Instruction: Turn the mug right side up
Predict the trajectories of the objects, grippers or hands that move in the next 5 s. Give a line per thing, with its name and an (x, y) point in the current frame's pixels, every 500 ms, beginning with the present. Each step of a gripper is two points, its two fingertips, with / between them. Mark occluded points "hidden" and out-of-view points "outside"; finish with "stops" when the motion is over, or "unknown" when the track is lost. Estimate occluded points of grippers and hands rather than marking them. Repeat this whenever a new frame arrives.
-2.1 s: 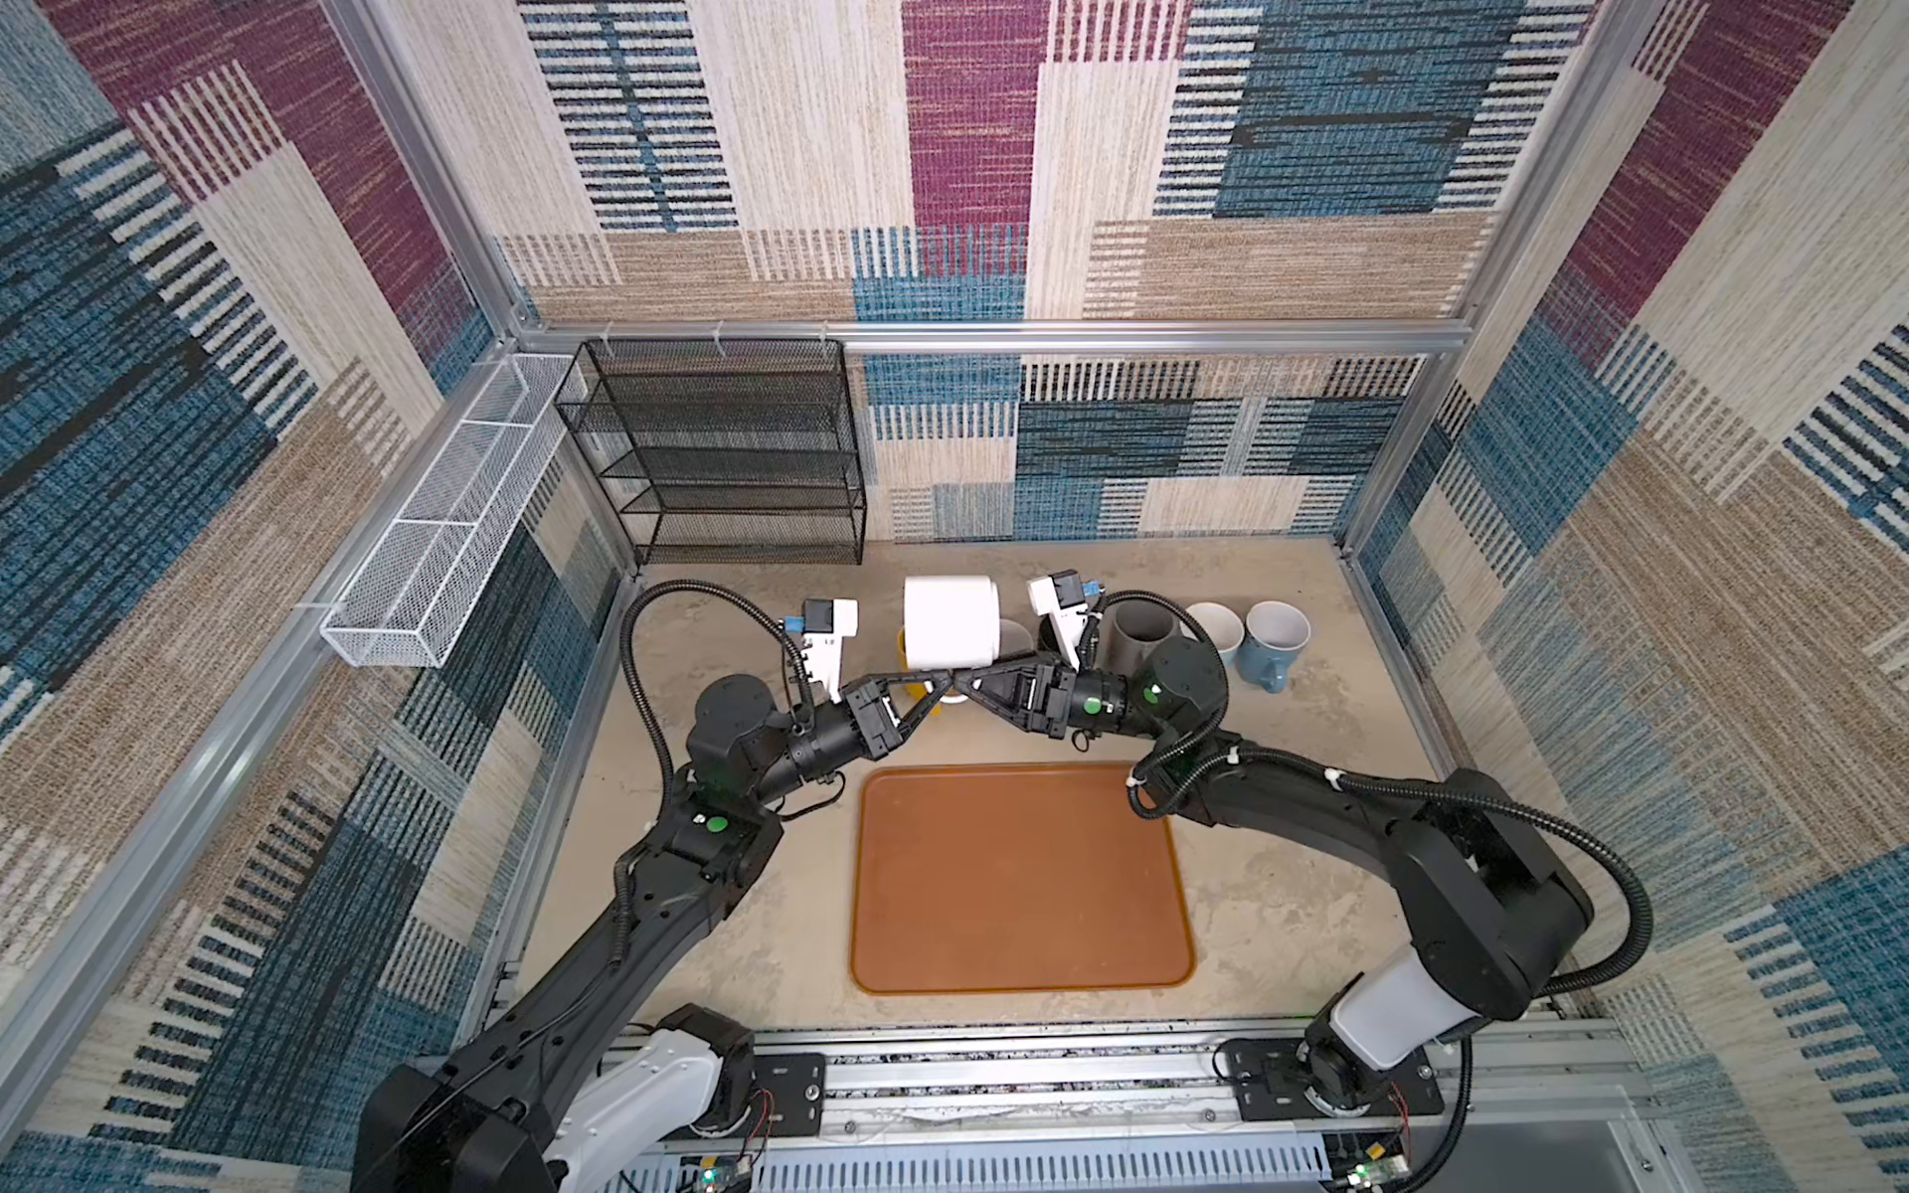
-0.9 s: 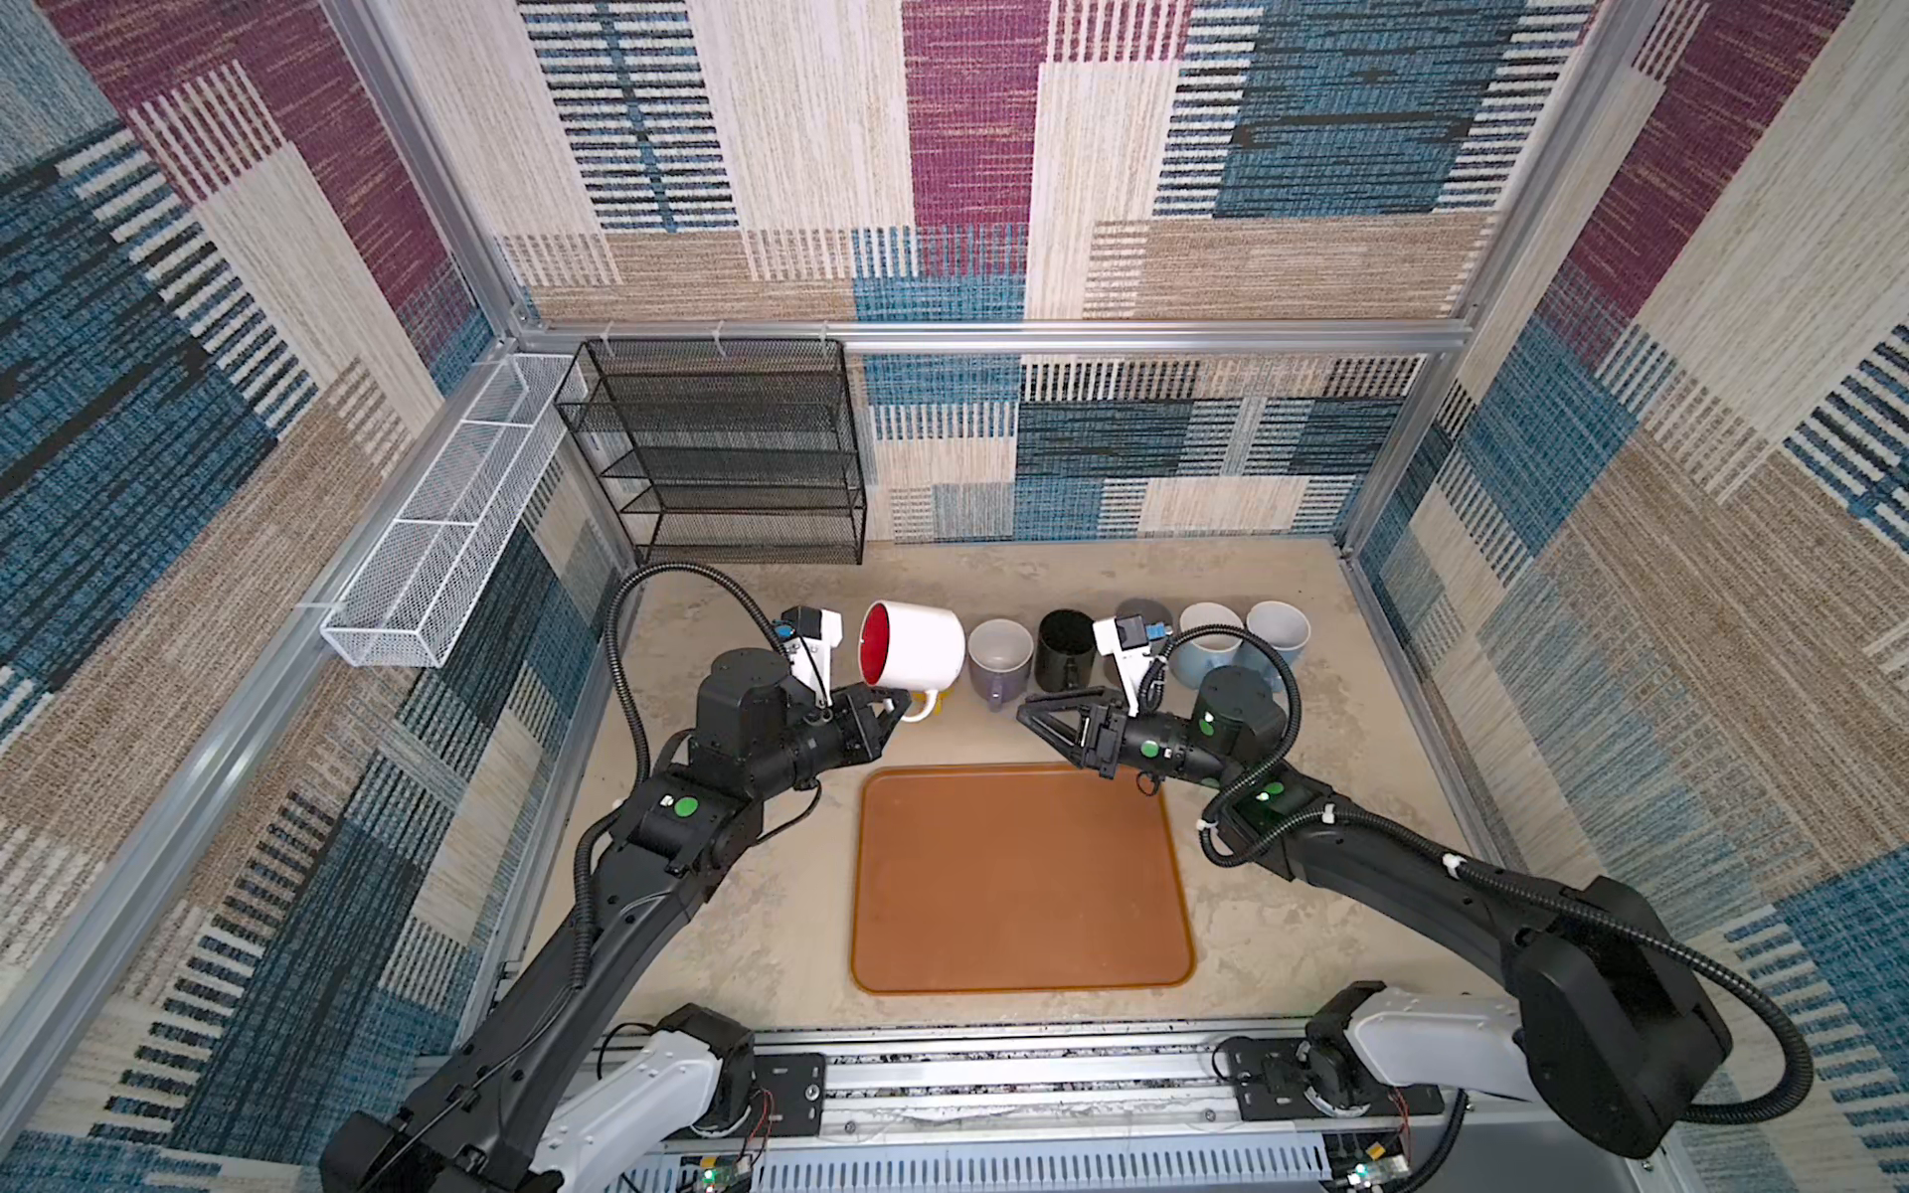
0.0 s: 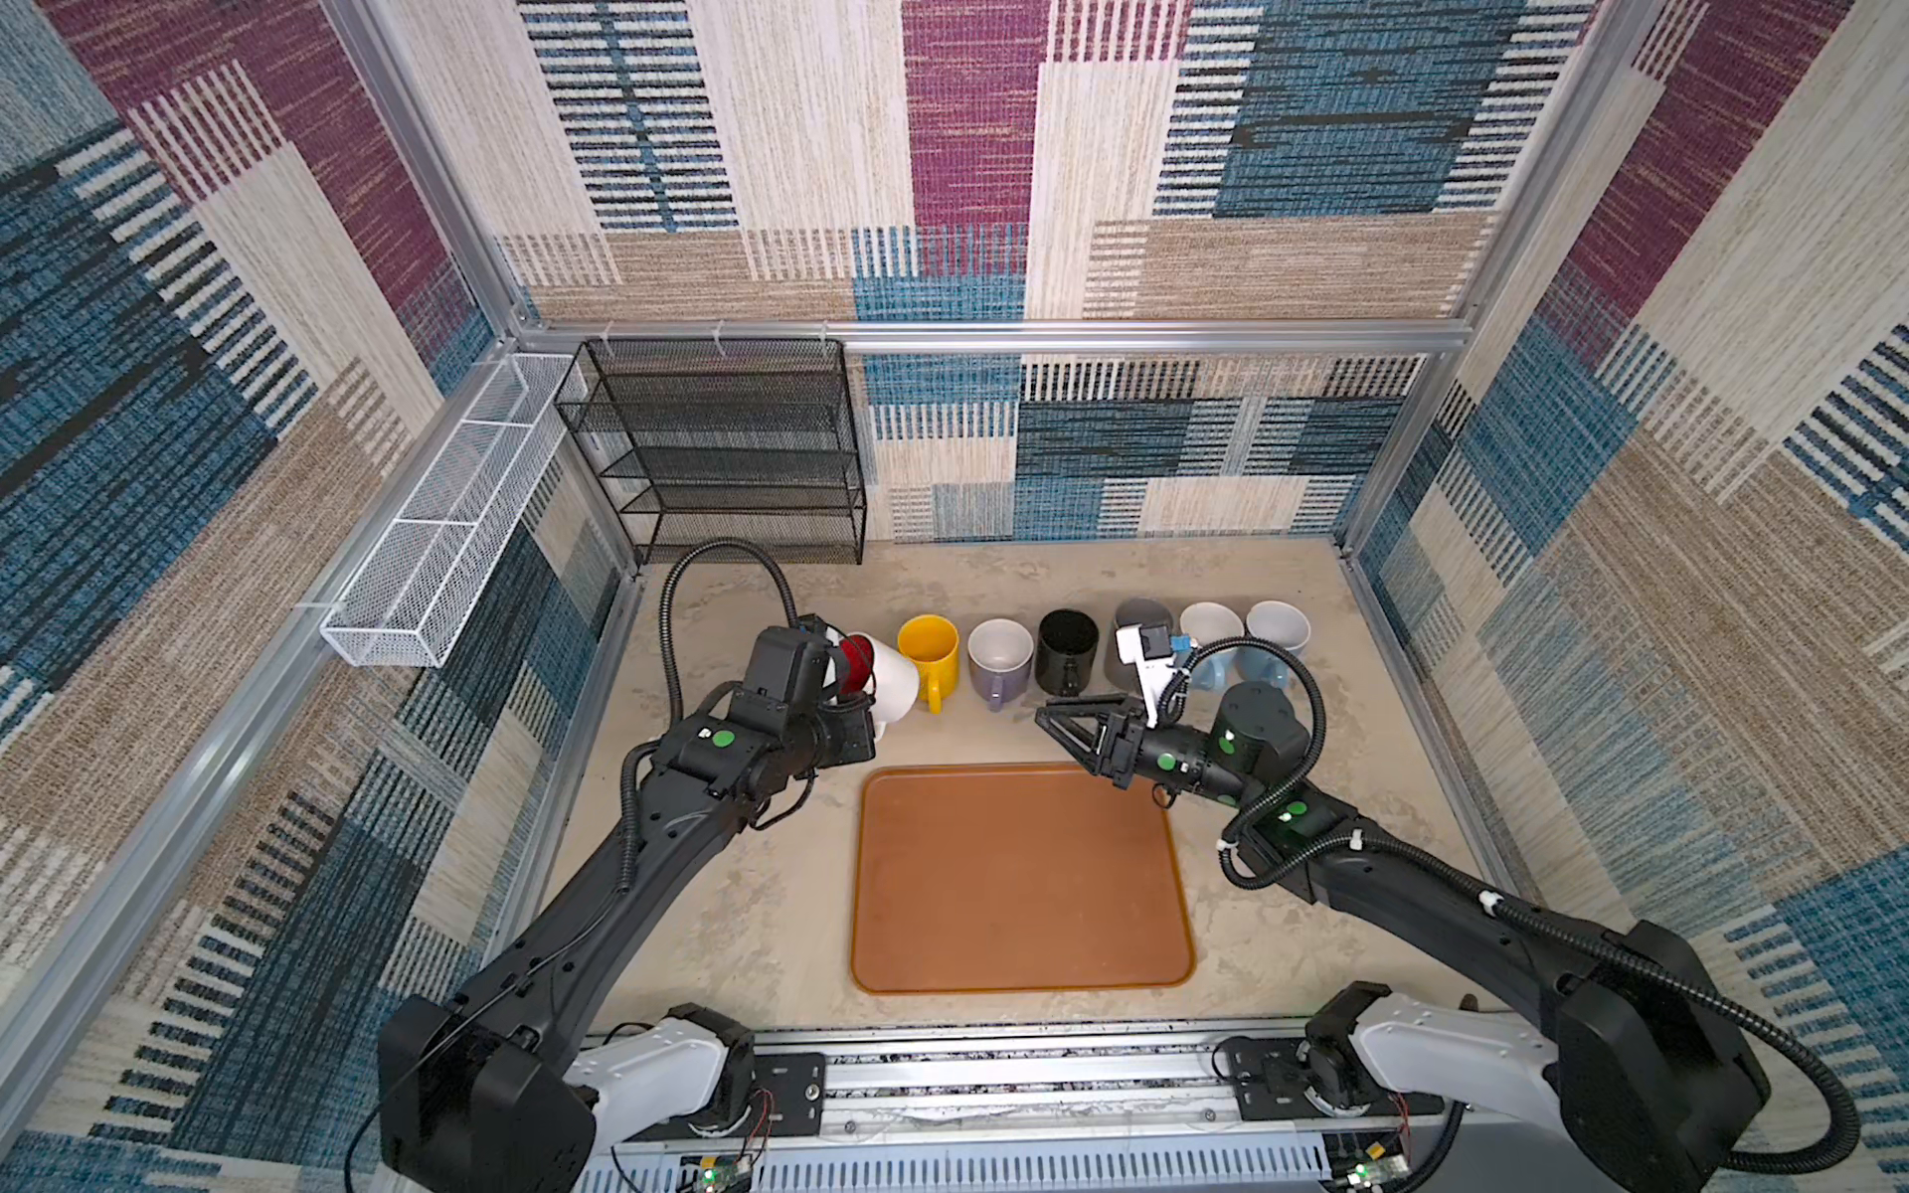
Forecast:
robot's left gripper: (859, 723)/(863, 722) (833, 725)/(838, 725) (814, 718)/(818, 718) (837, 701)/(840, 701) (848, 695)/(852, 694) (857, 697)/(860, 697) stops
robot's right gripper: (1038, 714)/(1047, 707) (1042, 712)/(1052, 705) (1047, 713)/(1057, 706) (1062, 719)/(1073, 711) (1069, 728)/(1080, 720) stops

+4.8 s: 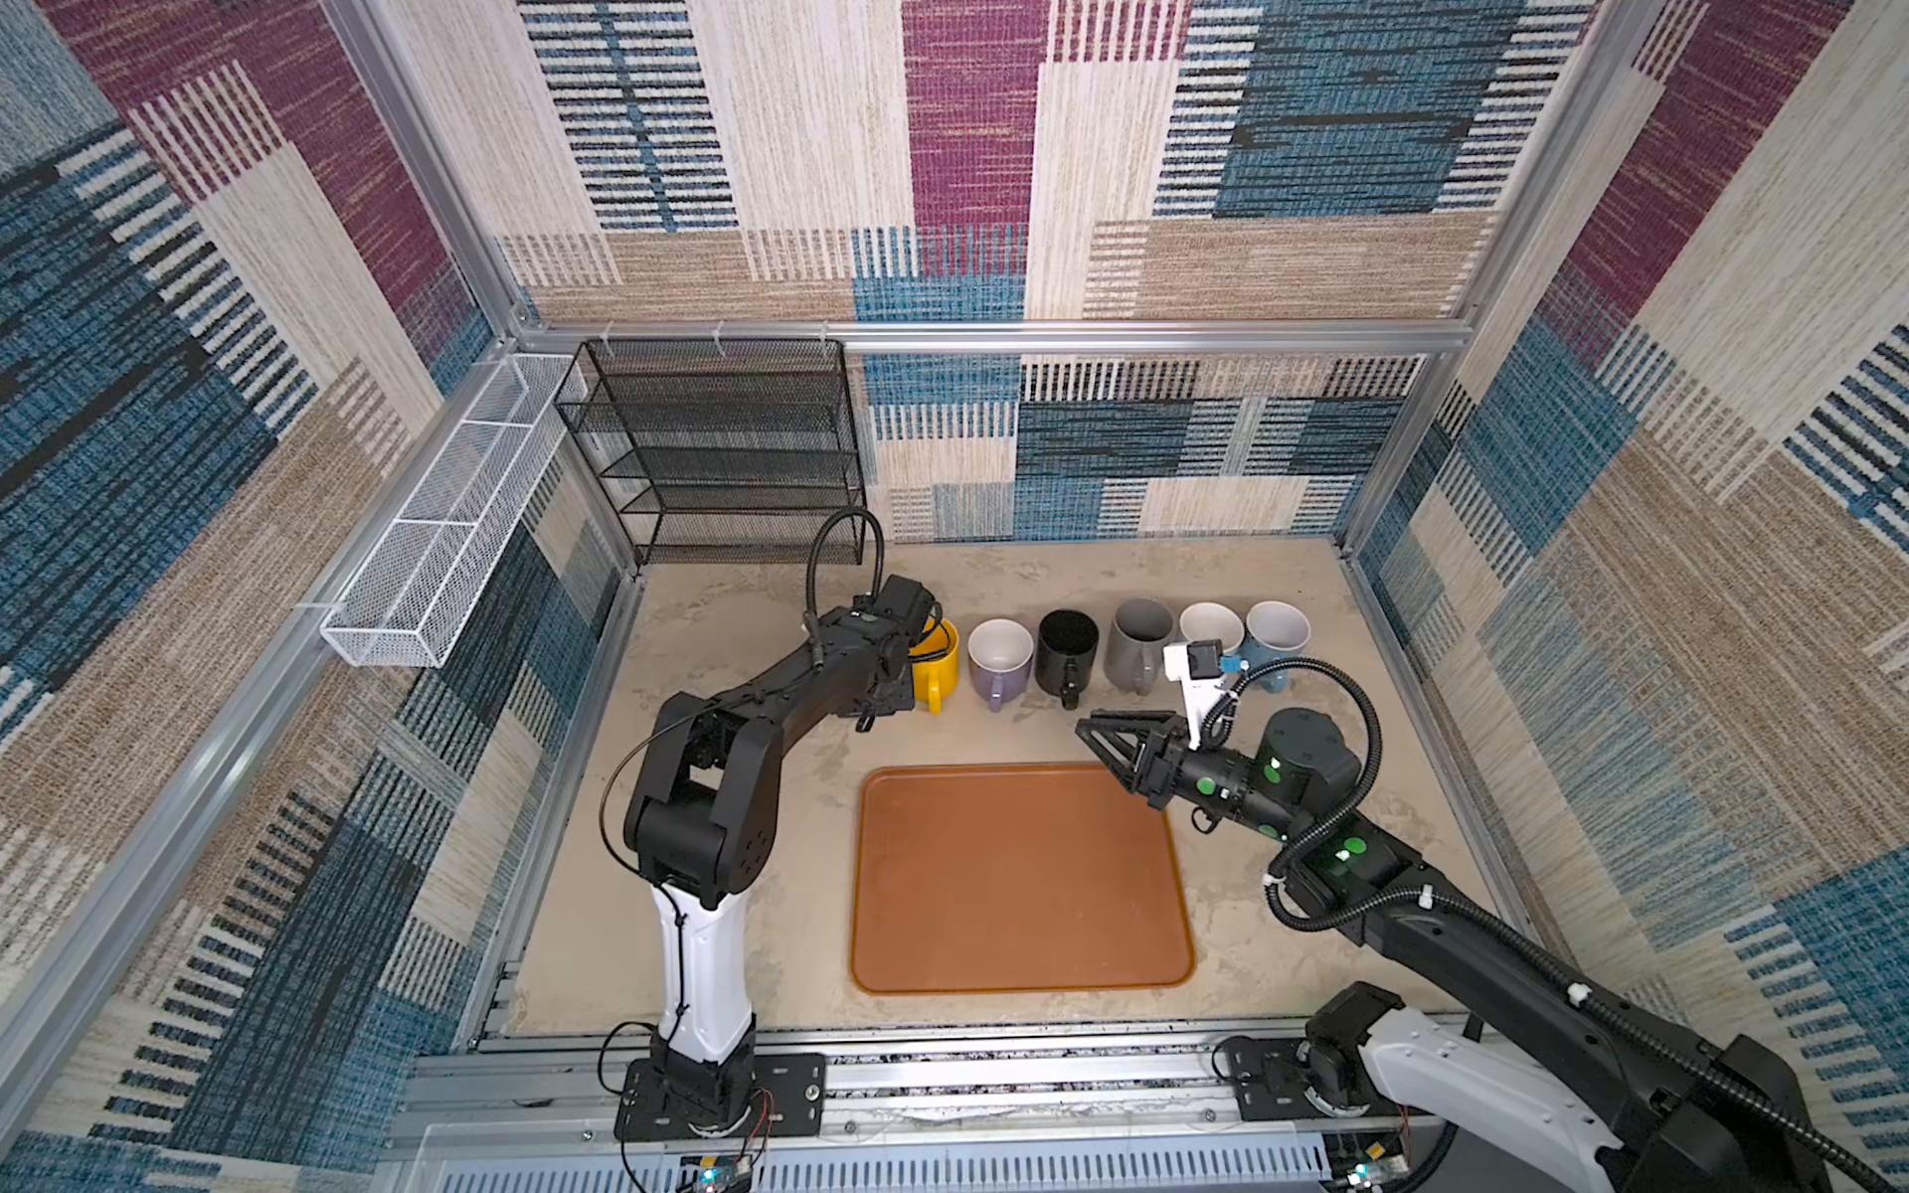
robot's left gripper: (860, 702)/(871, 701) (856, 693)/(868, 693) (846, 675)/(859, 674) (820, 647)/(850, 643) (792, 642)/(837, 639) (756, 643)/(842, 640) (737, 652)/(823, 648) (715, 667)/(800, 659) (690, 699)/(769, 687) (712, 721)/(785, 716) (715, 742)/(786, 737)
robot's right gripper: (1079, 725)/(1091, 718) (1082, 724)/(1095, 716) (1087, 719)/(1102, 712) (1097, 698)/(1124, 690) (1104, 681)/(1149, 672) (1137, 655)/(1202, 656) (1196, 638)/(1270, 647) (1225, 639)/(1306, 649) (1267, 644)/(1347, 659) (1269, 656)/(1344, 670) (1281, 655)/(1356, 665)

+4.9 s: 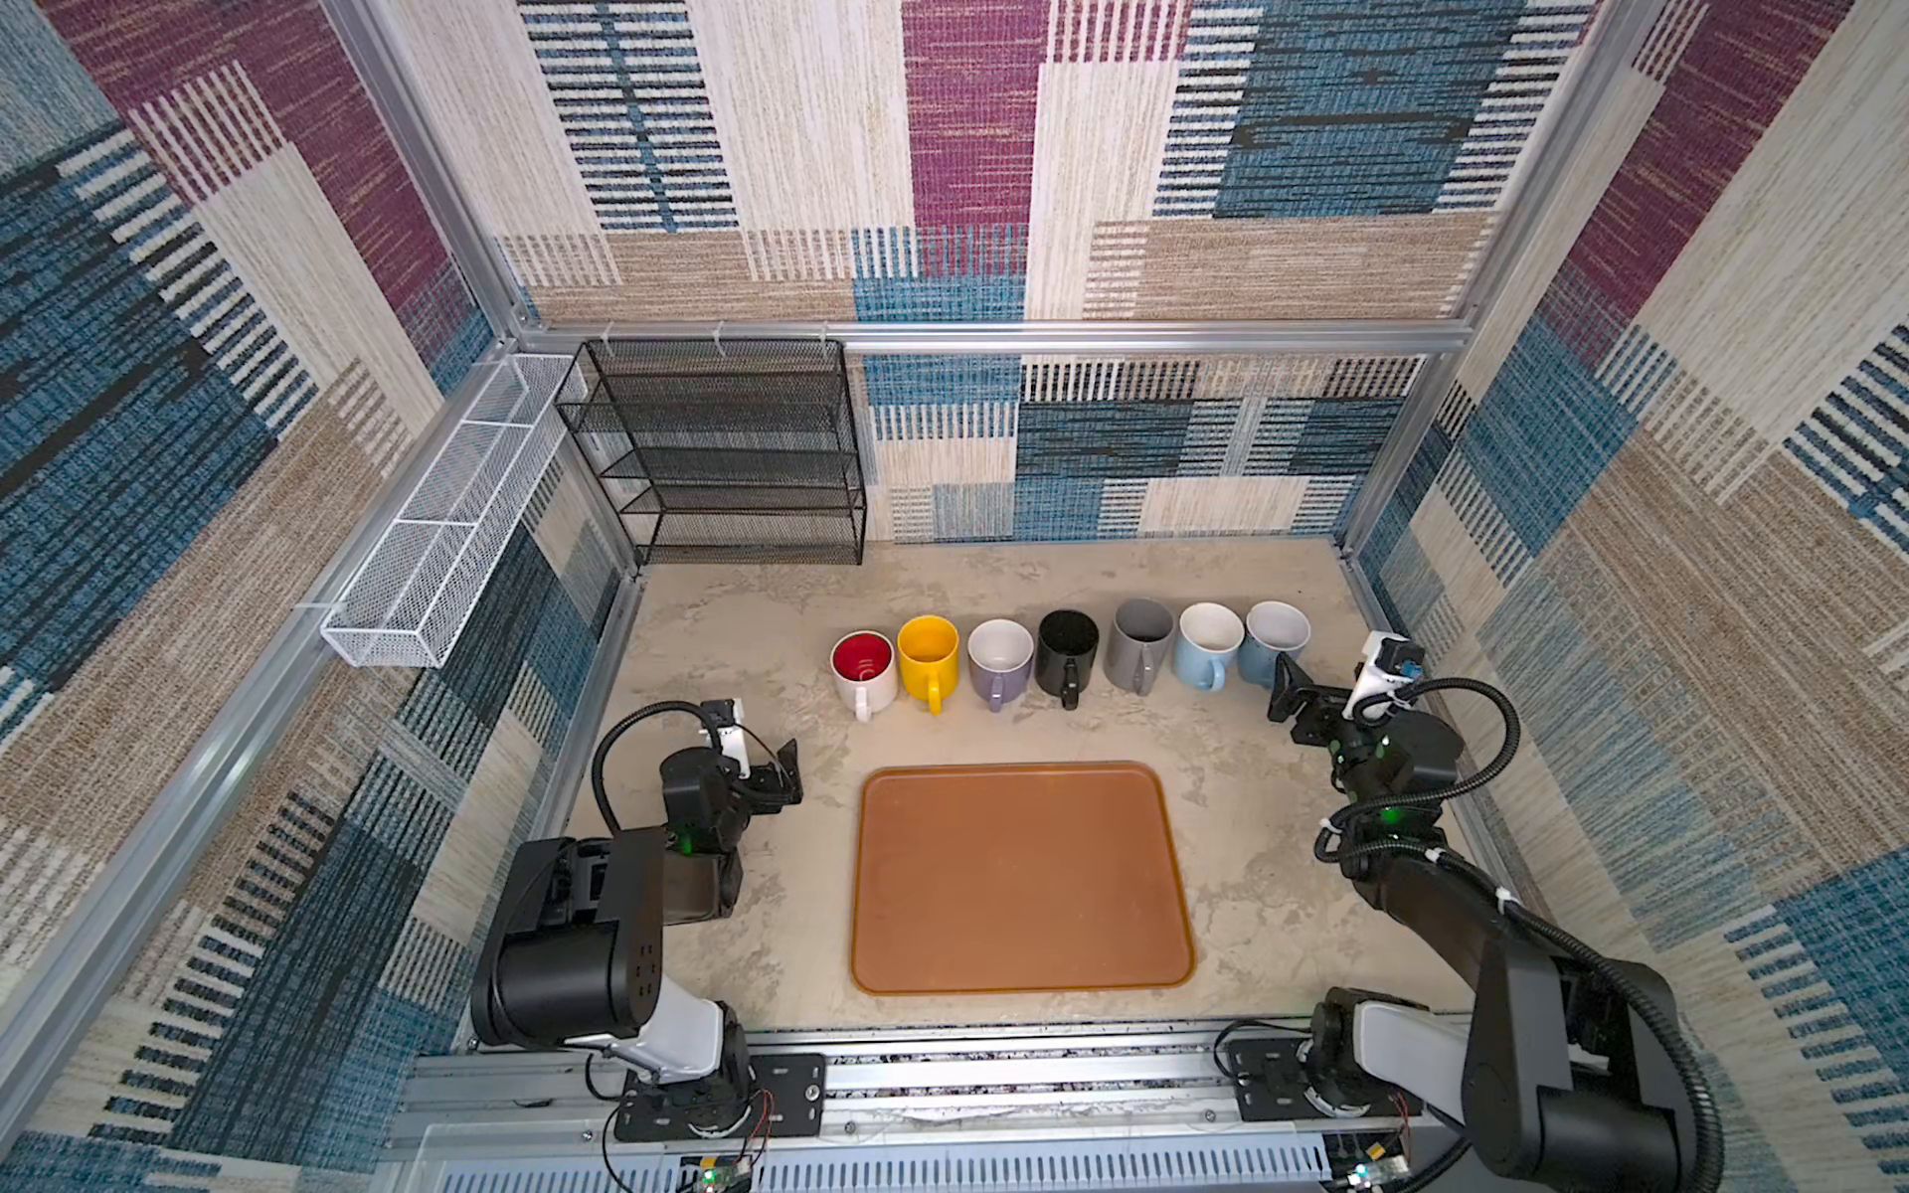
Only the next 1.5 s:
robot's right gripper: (1280, 656)/(1355, 667) (1263, 678)/(1335, 681) (1247, 693)/(1315, 690) (1211, 694)/(1278, 681)

